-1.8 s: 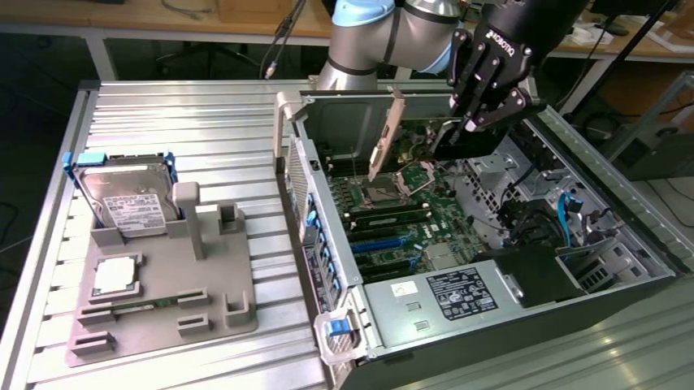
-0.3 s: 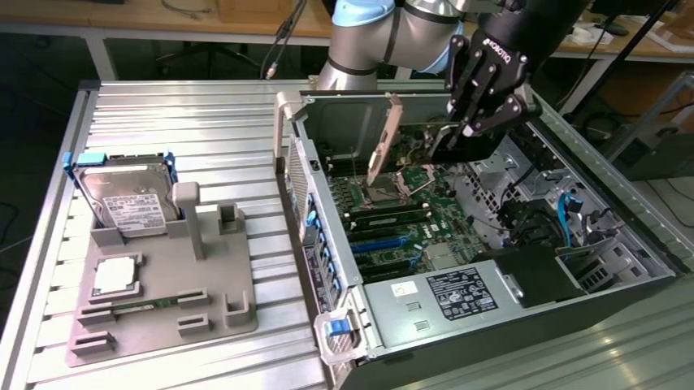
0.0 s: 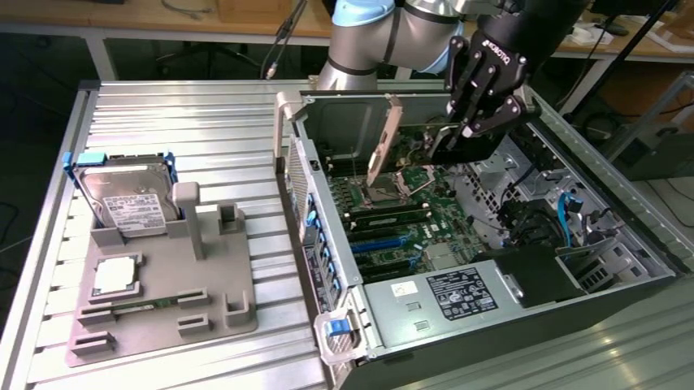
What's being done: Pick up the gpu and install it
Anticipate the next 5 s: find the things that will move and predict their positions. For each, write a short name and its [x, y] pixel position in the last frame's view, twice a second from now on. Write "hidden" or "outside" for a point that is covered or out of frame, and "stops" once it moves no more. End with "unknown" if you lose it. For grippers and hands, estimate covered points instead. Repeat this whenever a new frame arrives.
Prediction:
green graphics card with black cooler: [436, 143] [435, 144] [434, 146] [434, 147] [433, 149] [431, 151] stops

